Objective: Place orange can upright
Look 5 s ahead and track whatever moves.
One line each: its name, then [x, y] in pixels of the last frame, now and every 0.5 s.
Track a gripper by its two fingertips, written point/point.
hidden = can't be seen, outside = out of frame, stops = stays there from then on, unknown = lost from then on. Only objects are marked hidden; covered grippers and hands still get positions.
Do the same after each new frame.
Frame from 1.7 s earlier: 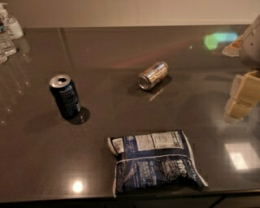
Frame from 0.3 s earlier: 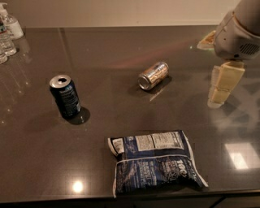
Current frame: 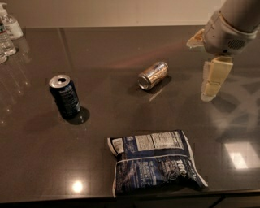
orange can: [154, 76] [154, 76] [154, 76] [154, 76] [154, 76] [154, 76] [154, 76] [155, 76] [156, 75] [158, 73] [161, 68]
robot gripper: [206, 100]/[187, 45] [198, 91]/[177, 42] [189, 87]/[167, 43] [181, 86]/[157, 46] [174, 87]/[149, 51] [170, 91]/[141, 58] [165, 90]/[142, 66] [161, 88]/[145, 73] [162, 86]/[145, 72] [165, 85]/[146, 71] [171, 82]/[148, 69]

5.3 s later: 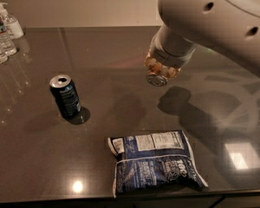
orange can: [161, 65] [157, 62] [157, 60] [157, 57] [154, 55] [151, 57] [151, 59] [151, 62] [152, 64] [149, 65] [149, 66]
robot gripper: [172, 78]/[147, 66] [168, 75]/[142, 63] [169, 73]/[143, 62] [168, 71]/[142, 60] [164, 69]/[139, 57] [161, 69]/[138, 59] [159, 70]/[138, 63] [158, 69]/[139, 65] [158, 69]/[141, 70] [155, 69]/[139, 71] [155, 69]/[139, 73]

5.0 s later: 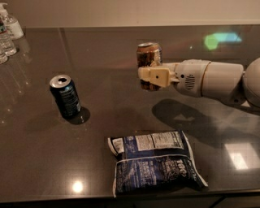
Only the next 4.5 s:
orange can: [149, 66] [149, 71] [150, 76] [151, 81] [151, 84] [150, 88] [149, 91] [147, 92] [147, 93] [151, 96]
robot gripper: [155, 69]/[139, 73] [155, 72]/[139, 79] [156, 76]/[141, 84] [156, 81]/[142, 90] [156, 84]/[142, 93] [155, 87]/[141, 96] [154, 90]/[139, 99] [152, 91]/[138, 100] [152, 92]/[138, 101] [152, 87]/[135, 111]

